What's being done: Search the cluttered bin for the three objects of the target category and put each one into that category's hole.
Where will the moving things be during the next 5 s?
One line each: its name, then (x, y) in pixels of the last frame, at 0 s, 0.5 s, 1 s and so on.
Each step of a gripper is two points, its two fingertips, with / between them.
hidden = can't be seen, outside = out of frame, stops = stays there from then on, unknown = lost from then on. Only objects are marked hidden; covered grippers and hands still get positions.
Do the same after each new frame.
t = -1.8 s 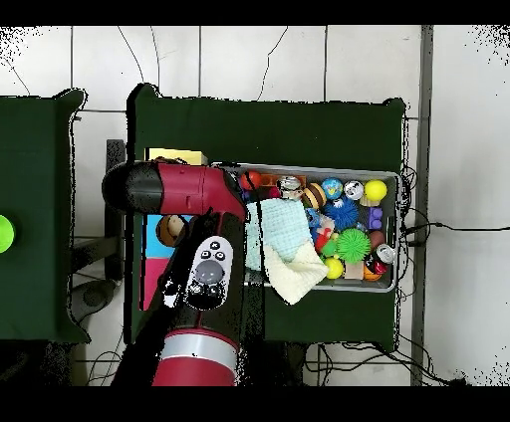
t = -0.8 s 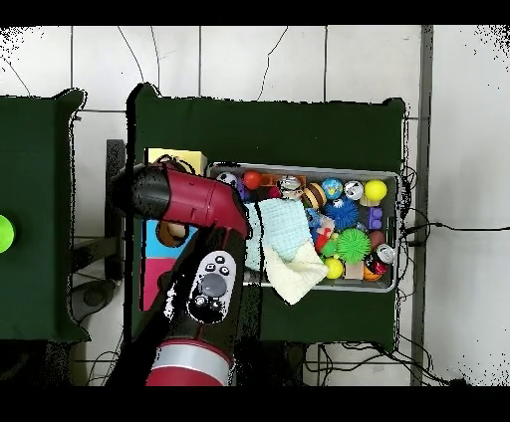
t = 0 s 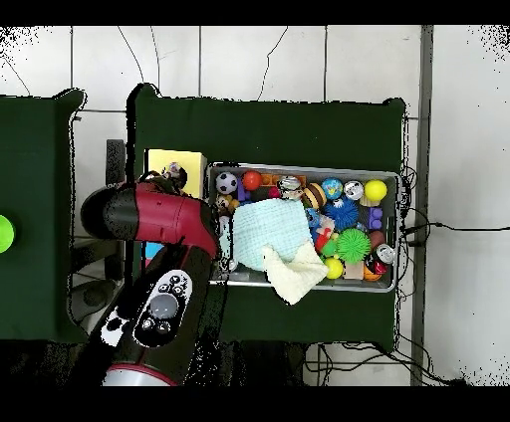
crushed patterned can: (173, 172) (171, 174) (171, 174) (173, 173) (174, 170) (177, 163) (176, 161) (176, 160) hidden hidden hidden
gripper: (181, 183)/(181, 183) (177, 197)/(177, 197) (176, 201)/(176, 201) (184, 188)/(184, 188) (204, 169)/(204, 169) (203, 162)/(203, 162) (202, 161)/(202, 161) (201, 161)/(201, 161) (180, 159)/(180, 159) (152, 150)/(152, 150) (150, 149)/(150, 149)

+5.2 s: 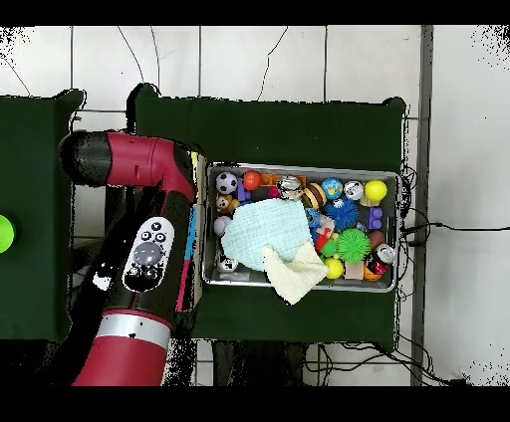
crushed patterned can: hidden (134, 144) (177, 144) (182, 145) hidden hidden (170, 171) stops
gripper: (150, 149)/(150, 149) (154, 147)/(154, 147) (195, 145)/(195, 145) (200, 145)/(200, 145) (178, 159)/(178, 159) (163, 175)/(163, 175) (172, 177)/(172, 177) (183, 182)/(183, 182) (191, 169)/(191, 169) (191, 169)/(191, 169) (190, 174)/(190, 174)

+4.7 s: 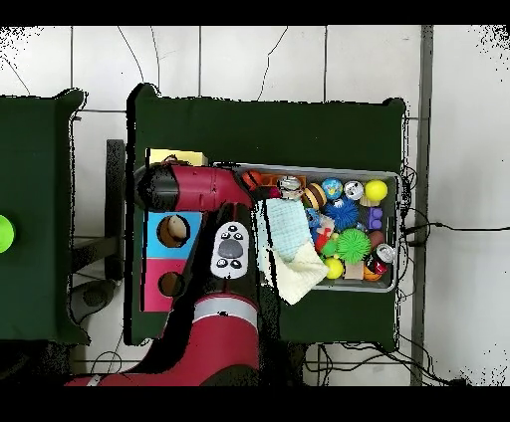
gripper: (191, 169)/(191, 169) (187, 178)/(187, 178) (204, 187)/(204, 187) (233, 184)/(233, 184) (218, 185)/(218, 185) (204, 185)/(204, 185) (184, 189)/(184, 189) (179, 191)/(179, 191) (185, 176)/(185, 176) (187, 169)/(187, 169) (186, 169)/(186, 169)

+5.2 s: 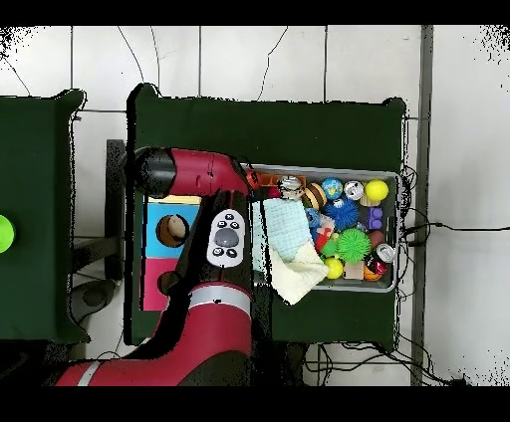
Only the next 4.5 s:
gripper: (186, 170)/(186, 170) (186, 170)/(186, 170) (185, 171)/(185, 171) (185, 183)/(185, 183) (177, 186)/(177, 186) (172, 189)/(172, 189) (202, 185)/(202, 185) (284, 180)/(284, 180) (317, 187)/(317, 187) (311, 182)/(311, 182)

